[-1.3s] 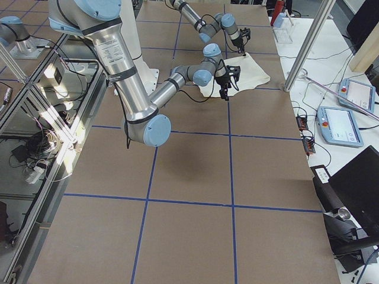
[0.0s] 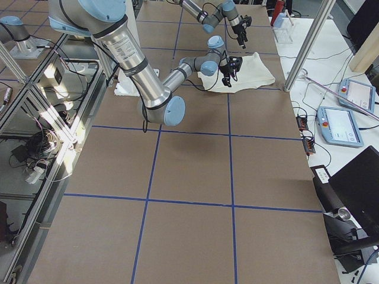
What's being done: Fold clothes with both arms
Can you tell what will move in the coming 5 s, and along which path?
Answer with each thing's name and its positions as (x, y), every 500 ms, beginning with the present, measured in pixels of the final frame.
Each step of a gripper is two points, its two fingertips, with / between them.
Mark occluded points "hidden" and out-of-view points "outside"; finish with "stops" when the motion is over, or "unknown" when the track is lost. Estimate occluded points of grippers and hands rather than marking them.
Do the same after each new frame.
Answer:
cream folded shirt: (237, 73) (237, 73) (237, 73) (237, 73) (234, 77) (229, 80) (225, 84) (223, 86) stops
robot's left gripper: (246, 42)/(244, 49) (245, 43)/(243, 49) (245, 43)/(243, 50) (245, 43)/(243, 50) (245, 43)/(243, 50) (245, 43)/(243, 50) (245, 43)/(243, 50) (245, 43)/(243, 50) (240, 43)/(238, 49) stops
robot's right gripper: (233, 77)/(230, 87) (232, 82)/(229, 90) (228, 86)/(226, 93) (228, 88)/(226, 93) (227, 91)/(227, 91) (226, 91)/(226, 91) (209, 95)/(209, 95) (202, 99)/(202, 100) (196, 89)/(197, 98) (187, 89)/(190, 98) (188, 93)/(190, 96)

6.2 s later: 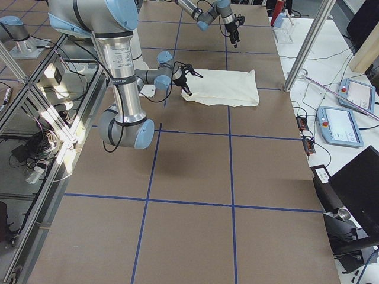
robot's left gripper: (238, 43)/(236, 48) (238, 43)/(236, 48) (238, 43)/(236, 48) (225, 47)/(225, 50) (199, 58)/(201, 60) (186, 70)/(188, 72) (184, 72)/(187, 74) (184, 74)/(186, 76) (183, 75)/(185, 77) stops
robot's right gripper: (191, 96)/(191, 96) (188, 103)/(188, 103) (189, 92)/(190, 100) (197, 84)/(195, 97) (199, 80)/(195, 94) (200, 80)/(195, 94) stops

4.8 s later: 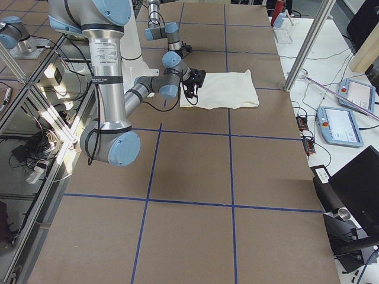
cream folded shirt: (219, 91) (219, 91) (219, 91) (219, 91) (219, 91) (219, 91) (219, 91) (219, 91) (219, 90) (215, 89) (201, 86)
robot's left gripper: (181, 76)/(183, 78) (183, 77)/(183, 77) (184, 76)/(184, 76) (184, 76)/(184, 76) (184, 76)/(184, 76) (184, 75)/(184, 76) (184, 75)/(184, 76) (184, 75)/(184, 76) (184, 76)/(184, 76) (184, 71)/(184, 71) (177, 50)/(177, 50)
robot's right gripper: (201, 83)/(196, 96) (201, 84)/(196, 97) (199, 84)/(192, 94) (190, 88)/(182, 96) (189, 92)/(181, 100) (189, 93)/(181, 101) (190, 94)/(182, 101) (191, 94)/(184, 101) (189, 97)/(188, 98) (189, 93)/(188, 93) (174, 77)/(174, 77)

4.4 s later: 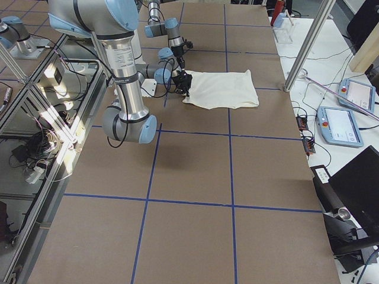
cream folded shirt: (220, 90) (205, 87) (191, 83) (196, 85) (199, 86) (203, 87) (204, 88) stops
robot's left gripper: (184, 74)/(184, 74) (179, 56)/(179, 56) (175, 46)/(175, 46) (188, 51)/(188, 51) (203, 55)/(203, 55) (213, 63)/(214, 63) (215, 67)/(215, 67) (215, 66)/(216, 68) (214, 58)/(214, 63) stops
robot's right gripper: (189, 95)/(189, 96) (180, 81)/(179, 81) (169, 74)/(169, 74) (187, 76)/(186, 77) (203, 82)/(203, 82) (211, 86)/(210, 87) (215, 92)/(214, 93) (217, 92)/(215, 95) (212, 80)/(208, 90) (208, 85)/(206, 94) (223, 99)/(222, 108)

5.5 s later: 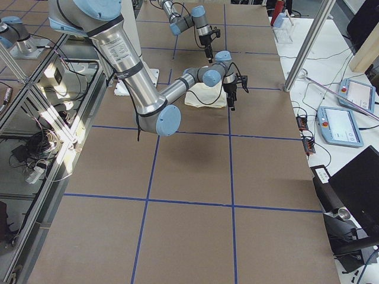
robot's left gripper: (212, 60)/(211, 64) (206, 68)/(201, 69) (202, 73)/(196, 72) (196, 74)/(189, 71) (187, 75)/(179, 71) (186, 68)/(179, 64) (191, 67)/(189, 61) (190, 73)/(190, 68) (191, 76)/(191, 72) (191, 75)/(191, 71) (200, 64)/(199, 60)
robot's right gripper: (235, 101)/(233, 110) (236, 97)/(234, 107) (235, 96)/(234, 105) (235, 97)/(233, 107) (234, 98)/(233, 107) (234, 98)/(233, 108) (234, 98)/(233, 108) (234, 98)/(233, 108) (234, 98)/(233, 108) (234, 97)/(232, 107) (225, 88)/(224, 98)

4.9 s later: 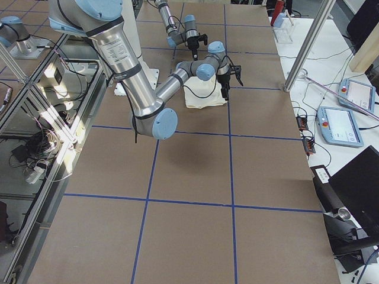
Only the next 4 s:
cream folded shirt: (203, 89) (203, 89) (203, 89) (204, 89) (211, 93) (214, 94) stops
robot's left gripper: (197, 67)/(197, 62) (209, 52)/(206, 48) (210, 50)/(207, 47) (210, 50)/(207, 47) (210, 50)/(207, 46) (210, 50)/(207, 46) (213, 49)/(211, 46) (224, 35)/(221, 36) (225, 10)/(220, 15)
robot's right gripper: (228, 90)/(227, 100) (210, 80)/(211, 90) (204, 78)/(205, 87) (207, 81)/(208, 89) (223, 89)/(224, 96) (233, 83)/(233, 91) (239, 80)/(239, 90) (237, 87)/(239, 97) (232, 114)/(237, 127)

